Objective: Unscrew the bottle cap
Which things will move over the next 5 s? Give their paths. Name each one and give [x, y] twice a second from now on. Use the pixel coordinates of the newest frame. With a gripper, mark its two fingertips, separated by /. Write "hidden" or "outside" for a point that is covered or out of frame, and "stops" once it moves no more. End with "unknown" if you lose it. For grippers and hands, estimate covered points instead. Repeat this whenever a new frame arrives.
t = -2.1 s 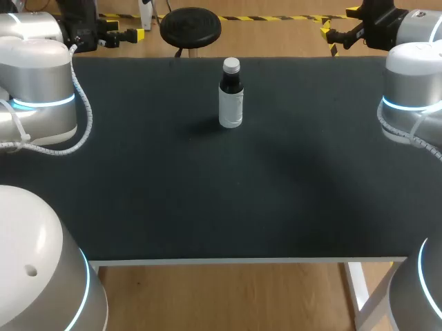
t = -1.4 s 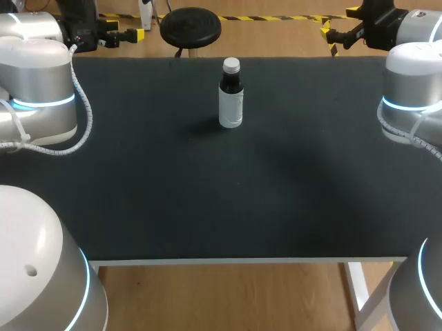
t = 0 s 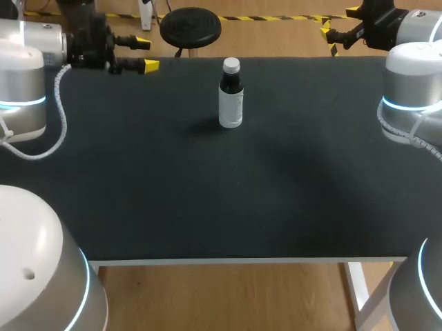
robot's left gripper: [151, 45]/[158, 62] [152, 47]/[157, 65] [163, 52]/[167, 72] [182, 60]/[184, 80] [202, 60]/[202, 79] [215, 58]/[215, 77] [226, 59]/[225, 78] [232, 62]/[230, 80] [235, 66]/[233, 83] [239, 66]/[236, 83] [239, 71]/[238, 79]

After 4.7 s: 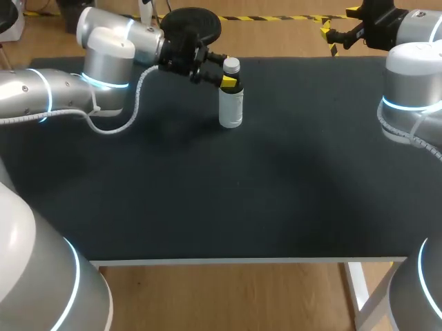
robot's right gripper: [321, 31]/[343, 13] [321, 31]/[343, 13] [321, 31]/[343, 13] [321, 31]/[343, 13] [321, 31]/[343, 13] [321, 31]/[343, 13] [319, 31]/[342, 14] [307, 45]/[321, 24] [293, 45]/[301, 24] [276, 44]/[280, 26] [259, 51]/[260, 35]

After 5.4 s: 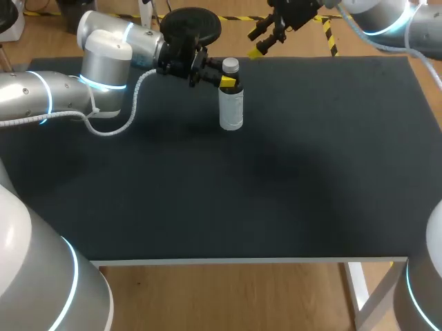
robot's right gripper: [247, 57]/[247, 41] [241, 60]/[241, 44] [235, 64]/[235, 47] [236, 63]/[236, 46] [233, 69]/[233, 52] [229, 73]/[228, 56] [227, 70]/[227, 62] [230, 72]/[228, 63] [234, 72]/[228, 63] [235, 70]/[227, 61] [236, 63]/[228, 48]

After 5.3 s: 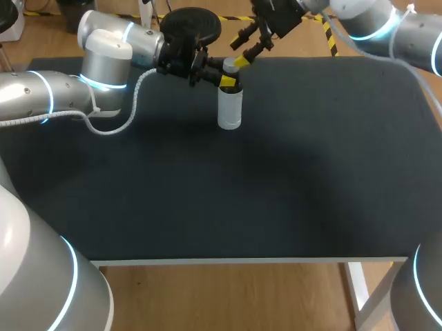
robot's right gripper: [233, 66]/[229, 50] [228, 73]/[230, 54] [228, 75]/[229, 57] [227, 71]/[228, 61] [230, 73]/[228, 64] [232, 73]/[226, 65] [234, 73]/[225, 64] [232, 65]/[220, 52] [231, 72]/[226, 57] [229, 75]/[229, 56] [229, 73]/[229, 60]

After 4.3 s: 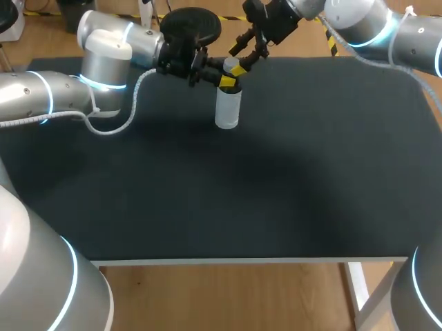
robot's right gripper: [230, 75]/[229, 57] [229, 76]/[229, 57] [230, 72]/[229, 63] [233, 72]/[227, 63] [235, 73]/[227, 65] [237, 73]/[226, 65] [235, 68]/[218, 52] [230, 74]/[221, 57] [230, 78]/[225, 56] [230, 74]/[228, 64] [233, 74]/[226, 64]

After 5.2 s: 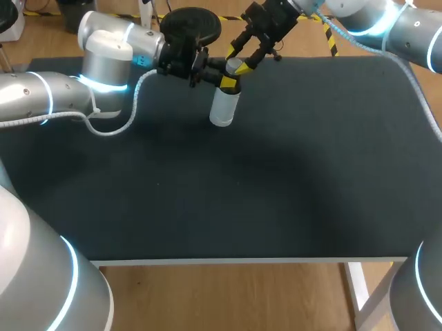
robot's right gripper: [234, 75]/[226, 64] [238, 68]/[229, 58] [240, 61]/[238, 59] [239, 56]/[230, 47] [233, 71]/[224, 51] [226, 73]/[229, 55] [229, 77]/[233, 59] [232, 74]/[232, 65] [235, 73]/[231, 63] [239, 73]/[231, 63] [239, 69]/[230, 59]

